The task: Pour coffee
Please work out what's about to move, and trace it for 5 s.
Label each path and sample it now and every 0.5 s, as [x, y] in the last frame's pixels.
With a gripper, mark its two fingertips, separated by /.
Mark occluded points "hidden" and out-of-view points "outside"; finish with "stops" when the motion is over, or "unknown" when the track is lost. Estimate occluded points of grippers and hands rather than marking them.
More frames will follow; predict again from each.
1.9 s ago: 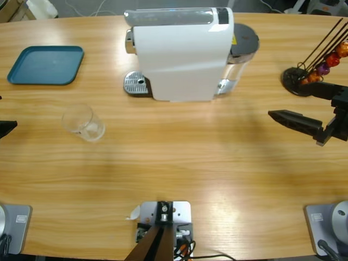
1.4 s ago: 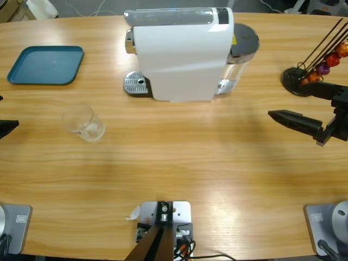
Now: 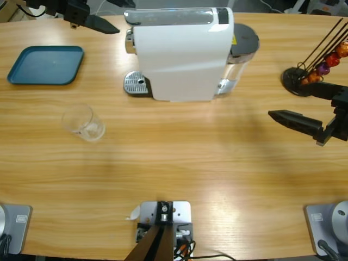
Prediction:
silver coffee machine lever: [169, 17] [169, 17] [170, 17] [170, 16] [185, 11] [204, 5] [208, 4] stops
left gripper: [120, 32]/[136, 7] [125, 26]/[135, 9] [129, 21]/[134, 11] [130, 19]/[132, 12] outside outside [128, 61]/[99, 39] [119, 80]/[88, 56] [117, 86]/[85, 61] [116, 85]/[84, 60] [116, 88]/[84, 64]
right gripper: [268, 113]/[298, 88] [268, 113]/[298, 88] [268, 113]/[298, 88] [268, 113]/[298, 88] [269, 112]/[299, 88] [271, 111]/[300, 87] [327, 78]/[339, 59] [334, 53]/[347, 39] [332, 51]/[347, 38] [336, 54]/[347, 40] [335, 53]/[347, 42]

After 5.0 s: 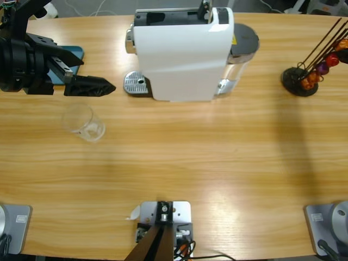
left gripper: [116, 88]/[84, 64] [115, 90]/[84, 66] [115, 92]/[84, 68] [115, 94]/[84, 70] [114, 97]/[83, 73] [113, 100]/[83, 76] [112, 101]/[81, 77] [111, 103]/[80, 79] [110, 105]/[79, 81] [109, 107]/[78, 83] [109, 104]/[78, 80]

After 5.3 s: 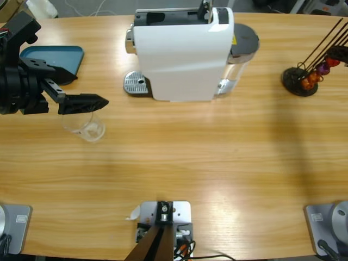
right gripper: [326, 52]/[347, 40] [322, 57]/[340, 49] [322, 58]/[338, 51] [323, 58]/[335, 54] [324, 59]/[334, 55] [325, 59]/[334, 55] [327, 58]/[335, 52] [339, 43]/[347, 38] [335, 44]/[347, 36] [325, 57]/[345, 49] [321, 59]/[339, 50]

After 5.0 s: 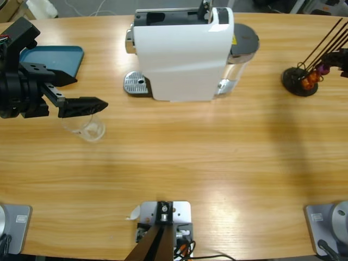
red coffee capsule: [332, 59] [332, 58] [331, 58] [334, 55] [341, 45] hidden hidden hidden hidden [144, 6] [151, 10]
left gripper: [108, 104]/[78, 81] [108, 104]/[78, 81] [108, 104]/[78, 81] [108, 104]/[78, 81] [108, 105]/[78, 82] [108, 106]/[78, 83] [110, 102]/[79, 79] [104, 104]/[73, 81] [97, 107]/[67, 82] [91, 110]/[62, 86] [89, 116]/[60, 92]
right gripper: [321, 59]/[339, 50] [321, 59]/[337, 51] [322, 60]/[334, 52] [325, 57]/[335, 49] [335, 46]/[343, 39] outside outside outside outside [146, 13]/[148, 2] [153, 19]/[155, 6]

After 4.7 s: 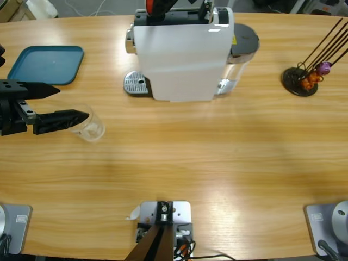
silver coffee machine lever: [209, 4] [209, 4] [209, 4] [209, 4] [209, 4] [208, 4] [201, 5] [188, 9] [175, 14] [169, 17] [169, 17]
red coffee capsule: [152, 6] [150, 13] [152, 16] hidden hidden hidden hidden hidden hidden hidden hidden
left gripper: [89, 115]/[60, 91] [89, 116]/[60, 92] [87, 114]/[58, 91] [86, 114]/[58, 90] [85, 109]/[56, 84] [80, 110]/[52, 83] [79, 113]/[52, 85] [67, 117]/[42, 88] [55, 122]/[31, 91] [49, 122]/[25, 91] [42, 125]/[16, 98]
right gripper: [154, 14]/[156, 3] [152, 22]/[154, 9] [148, 23]/[151, 10] [127, 25]/[133, 12] [228, 76]/[238, 68] outside outside outside outside [135, 25]/[138, 17] [139, 31]/[142, 23]

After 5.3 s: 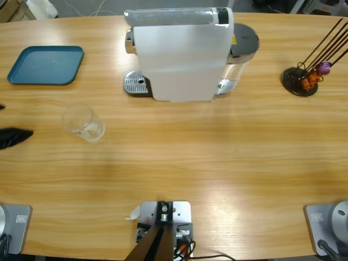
clear glass cup: [84, 123] [84, 123] [84, 123] [86, 113] [92, 87] [100, 67] [113, 69] [127, 70] stops
left gripper: [34, 132]/[5, 107] [62, 128]/[33, 108] [89, 124]/[60, 109] [107, 113]/[81, 99] [111, 92]/[90, 72] [116, 75]/[101, 50] [128, 75]/[116, 52] [141, 75]/[130, 53] [141, 71]/[129, 47] [133, 68]/[119, 42] [115, 72]/[99, 44]
right gripper: outside outside outside [236, 73]/[243, 67] [236, 68]/[243, 63] [235, 65]/[242, 60] [229, 67]/[236, 62] [223, 70]/[230, 64] outside outside outside

